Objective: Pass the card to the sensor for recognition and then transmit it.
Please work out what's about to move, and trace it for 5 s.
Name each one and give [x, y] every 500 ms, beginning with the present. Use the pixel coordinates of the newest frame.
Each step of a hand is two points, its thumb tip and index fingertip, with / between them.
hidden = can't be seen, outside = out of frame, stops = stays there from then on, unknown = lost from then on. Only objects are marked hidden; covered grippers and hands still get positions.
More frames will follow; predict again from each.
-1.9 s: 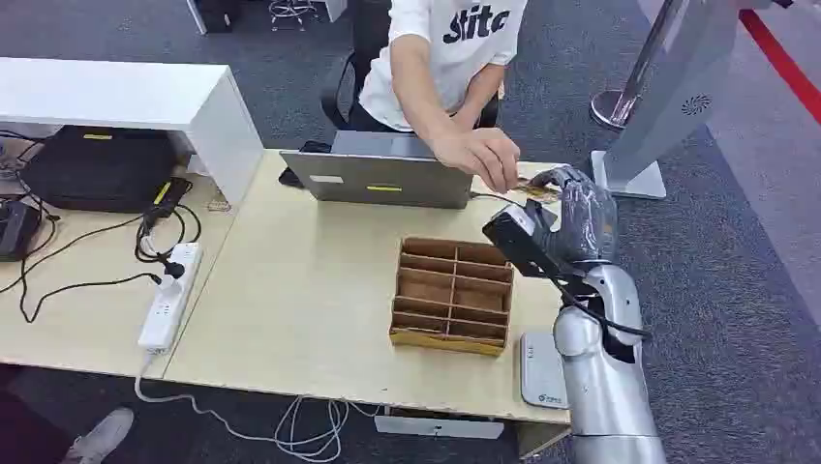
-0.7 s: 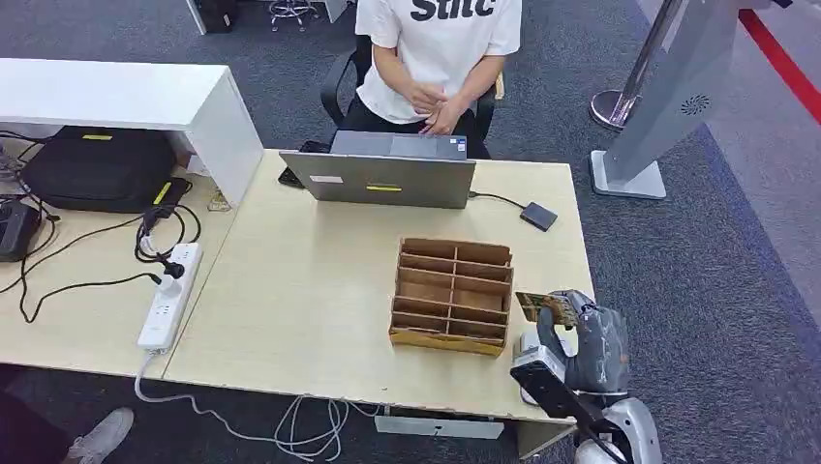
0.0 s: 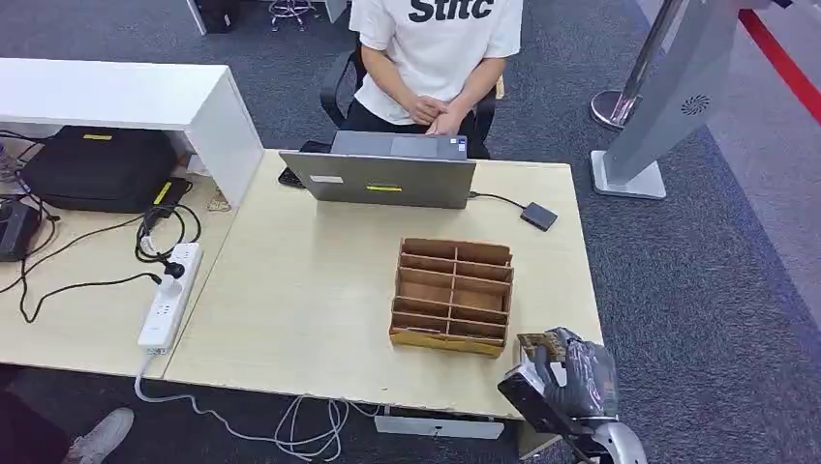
gold patterned card: [544, 346] [559, 355] [552, 319] [457, 205] [440, 171] [424, 136] [403, 117] [391, 117] [418, 119] [405, 117] [425, 114]
robot hand: [540, 349]/[550, 332] [558, 359]/[571, 341] [549, 323]/[558, 305] [457, 210]/[471, 185] [440, 221]/[462, 161] [423, 231]/[453, 137] [430, 282]/[462, 179] [444, 355]/[445, 281] [459, 367]/[455, 292] [470, 374]/[460, 306] [479, 374]/[474, 306]
human hand on the left: [443, 105]/[437, 117] [441, 105]/[436, 118] [428, 73]/[422, 87] [425, 109]/[417, 124] [418, 110]/[413, 124] [410, 112]/[409, 123] [395, 113]/[391, 126] [381, 115]/[378, 129] [416, 119]/[412, 131] [402, 115]/[398, 128] [421, 115]/[421, 128]
human hand on the right: [434, 121]/[430, 133] [432, 121]/[428, 133] [432, 122]/[428, 133] [436, 128]/[435, 138] [429, 124]/[426, 134] [422, 120]/[417, 130] [405, 114]/[398, 123] [394, 114]/[386, 124] [426, 115]/[418, 126] [412, 111]/[405, 123] [429, 107]/[423, 125]

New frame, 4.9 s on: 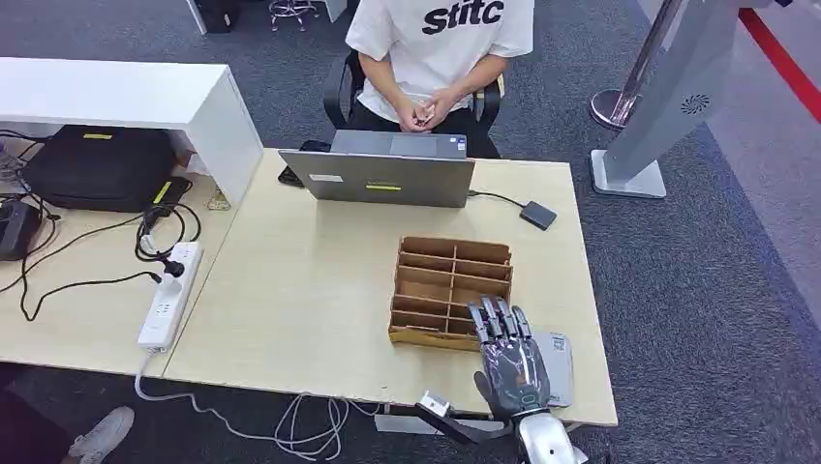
gold patterned card: [425, 114] [427, 115] [427, 119] [427, 119] [427, 119] [427, 119] [427, 119] [441, 122] [447, 126] hidden hidden
thin dark card: hidden hidden hidden hidden hidden hidden hidden [484, 267] [495, 205] [480, 151] [448, 129]
robot hand: [477, 374]/[471, 306] [486, 374]/[485, 305] [481, 373]/[481, 302] [475, 369]/[475, 299] [478, 360]/[478, 317] [480, 351]/[478, 317] [481, 342]/[478, 313] [481, 286]/[480, 263] [494, 214]/[497, 192] [485, 164]/[495, 140] [494, 180]/[531, 135]
human hand on the left: [421, 114]/[421, 128] [423, 117]/[423, 129] [426, 118]/[425, 131] [426, 118]/[425, 131] [426, 118]/[425, 131] [426, 118]/[425, 131] [426, 118]/[425, 131] [433, 79]/[436, 93] [473, 116]/[472, 136] [479, 142]/[477, 167] [448, 121]/[445, 140]
human hand on the right: [428, 106]/[422, 124] [431, 109]/[427, 126] [432, 111]/[428, 127] [432, 111]/[428, 127] [432, 111]/[428, 127] [432, 111]/[428, 127] [432, 111]/[428, 127] [440, 116]/[437, 129] [445, 120]/[444, 132] [452, 122]/[450, 133] [452, 117]/[445, 128]

